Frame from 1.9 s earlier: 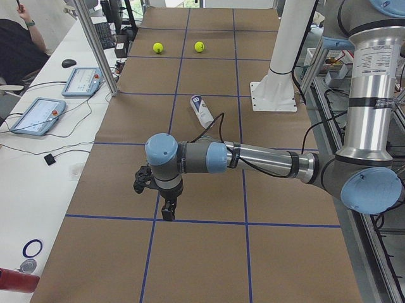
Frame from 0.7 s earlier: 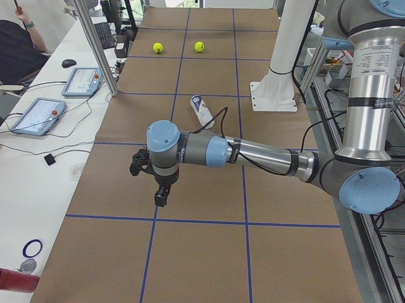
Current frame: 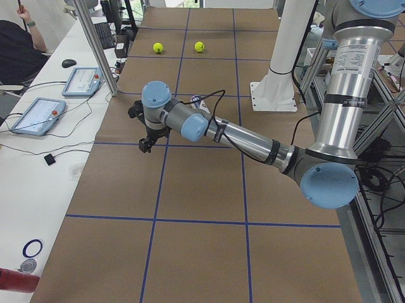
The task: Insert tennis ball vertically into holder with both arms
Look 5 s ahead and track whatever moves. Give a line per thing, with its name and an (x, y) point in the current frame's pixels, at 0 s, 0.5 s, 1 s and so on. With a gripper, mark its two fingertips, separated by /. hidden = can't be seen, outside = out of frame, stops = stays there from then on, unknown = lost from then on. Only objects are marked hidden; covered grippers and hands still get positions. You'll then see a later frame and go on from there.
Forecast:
robot's left gripper: (149, 150)/(166, 137) (161, 116)/(179, 110) (171, 95)/(188, 90) (183, 87)/(198, 83) (188, 88)/(202, 84) (187, 94)/(200, 89) (187, 98)/(201, 93) (188, 101)/(201, 96) (188, 102)/(201, 98) stops

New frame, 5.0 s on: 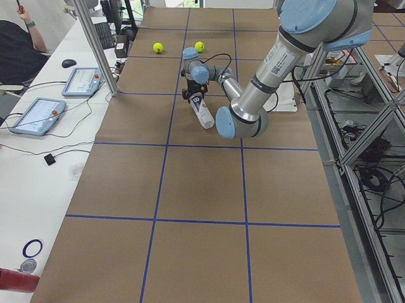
clear tennis ball can: (202, 112) (202, 112) (201, 111) (194, 98) (187, 85) (183, 76) (182, 74) (182, 76) (182, 78) (183, 80) (186, 81)
robot's left gripper: (190, 104)/(203, 99) (190, 104)/(203, 100) (191, 103)/(202, 99) (185, 94)/(196, 91) (175, 75)/(187, 72) (172, 60)/(184, 56) (171, 53)/(183, 49) (171, 56)/(183, 52) (174, 61)/(186, 57) (175, 68)/(187, 63) (178, 68)/(190, 64)

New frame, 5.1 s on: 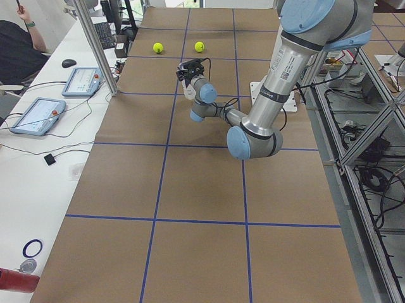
clear tennis ball can: (187, 81) (188, 82) (190, 83) (189, 84) (190, 84) (191, 85) (192, 86) stops

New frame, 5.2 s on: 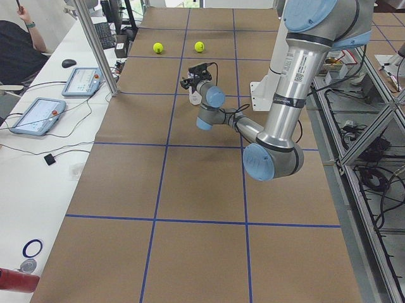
yellow tennis ball: (199, 47) (199, 47) (199, 47) (199, 47) (199, 47) (199, 47) (199, 47) (199, 47) (198, 47) (193, 44) (189, 41)
robot's left gripper: (184, 80)/(199, 75) (187, 93)/(201, 87) (188, 99)/(202, 92) (188, 100)/(202, 94) (188, 100)/(202, 94) (188, 100)/(202, 94) (188, 101)/(202, 94) (189, 101)/(202, 95) (189, 102)/(202, 95) stops
robot's right gripper: (196, 4)/outside (194, 3)/outside (195, 8)/(194, 3) (194, 23)/(194, 20) (195, 38)/(195, 33) (198, 45)/(197, 40) (200, 48)/(198, 43) (201, 51)/(200, 45) (201, 53)/(199, 48) (195, 50)/(194, 46) (190, 45)/(189, 41)

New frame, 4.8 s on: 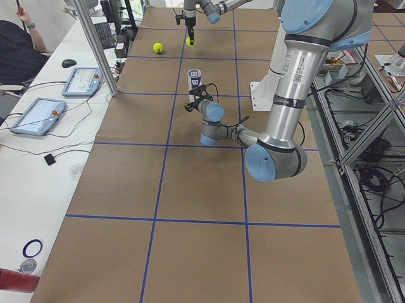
yellow tennis ball: (190, 42) (187, 39) (184, 38) (183, 38) (183, 37) (183, 37) (183, 37) (184, 36) (186, 36) stops
robot's left gripper: (189, 105)/(203, 98) (192, 102)/(205, 96) (192, 99)/(205, 94) (193, 98)/(206, 92) (192, 97)/(206, 92) (192, 95)/(205, 91) stops

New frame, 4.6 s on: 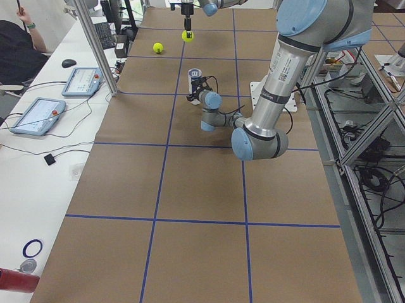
yellow tennis ball: (187, 36) (188, 37) (189, 39) (191, 41) (192, 44) (192, 49) (190, 56) (189, 61) (191, 62) stops
robot's right gripper: (189, 40)/(188, 39) (191, 42)/(190, 41) (191, 42)/(190, 42) (192, 43)/(191, 43) (193, 46)/(191, 46) (194, 54)/(192, 54) (190, 61)/(189, 60) (191, 66)/(190, 64) (192, 66)/(191, 65) stops

